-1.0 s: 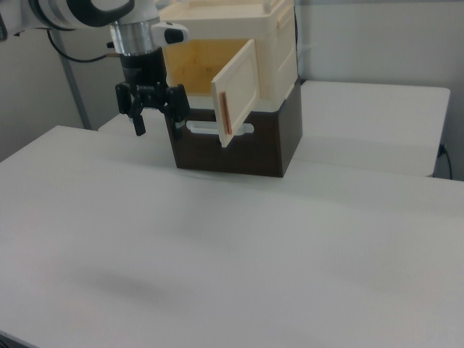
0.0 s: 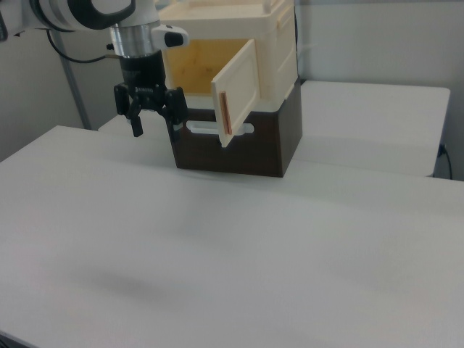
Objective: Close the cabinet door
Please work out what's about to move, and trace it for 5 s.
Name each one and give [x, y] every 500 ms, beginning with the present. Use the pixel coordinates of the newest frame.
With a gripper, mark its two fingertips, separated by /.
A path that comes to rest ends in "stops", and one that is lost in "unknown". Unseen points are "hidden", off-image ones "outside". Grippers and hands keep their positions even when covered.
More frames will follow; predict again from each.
cream cabinet door: [237, 91] [237, 91] [237, 91] [237, 91] [237, 91] [231, 89] [219, 86] [216, 82] [213, 77] [211, 73] [211, 71]
gripper: [175, 141]/[141, 136] [171, 144]/[147, 141] [171, 140]/[157, 141] [208, 123]/[200, 126] [250, 114]/[248, 115] [257, 117]/[256, 118] [228, 112]/[228, 112] [199, 106]/[199, 106] [181, 90]/[181, 90] [180, 85]/[179, 85] [177, 72]/[177, 73]

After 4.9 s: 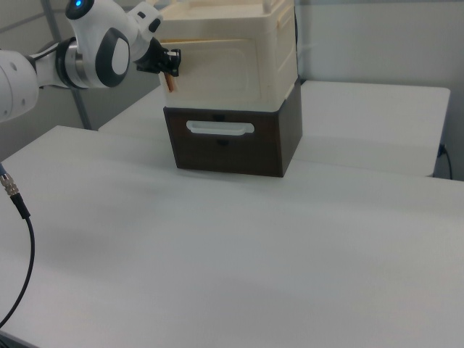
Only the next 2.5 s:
gripper: [177, 73]/[177, 73] [180, 69]/[180, 69] [182, 66]/[181, 66] [183, 78]/[183, 78] [163, 106]/[162, 106] [152, 136]/[146, 134]

